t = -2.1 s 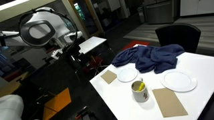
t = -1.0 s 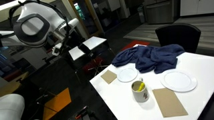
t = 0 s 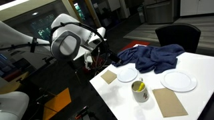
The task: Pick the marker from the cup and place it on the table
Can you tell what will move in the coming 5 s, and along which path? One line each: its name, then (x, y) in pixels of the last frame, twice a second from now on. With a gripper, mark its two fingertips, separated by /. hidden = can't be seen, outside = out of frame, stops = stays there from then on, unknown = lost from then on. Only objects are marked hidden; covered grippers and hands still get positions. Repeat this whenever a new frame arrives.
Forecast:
gripper: (123, 62)/(117, 56) (129, 74)/(123, 65) (131, 82)/(126, 72) (133, 80)/(128, 71) (135, 83)/(131, 76) (136, 84)/(134, 80) (138, 86)/(135, 82) (139, 88)/(136, 83) (142, 89)/(139, 85) (143, 90)/(140, 86) (143, 88)/(141, 86)

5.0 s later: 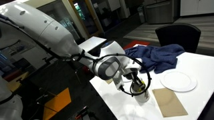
yellow marker: (140, 88) (138, 78) (133, 67) (120, 58) (112, 58) (110, 63) (111, 70) (112, 79) (114, 82) (116, 85) (116, 90)
gripper: (143, 88)/(141, 86) (140, 79)/(138, 78) (136, 63)/(134, 62) (120, 55)/(119, 55) (113, 56)/(112, 55) (111, 60)/(110, 59) (113, 70)/(113, 69) (114, 78)/(114, 76) (116, 82)/(117, 80) (117, 84)/(118, 80) (116, 80)/(118, 72)

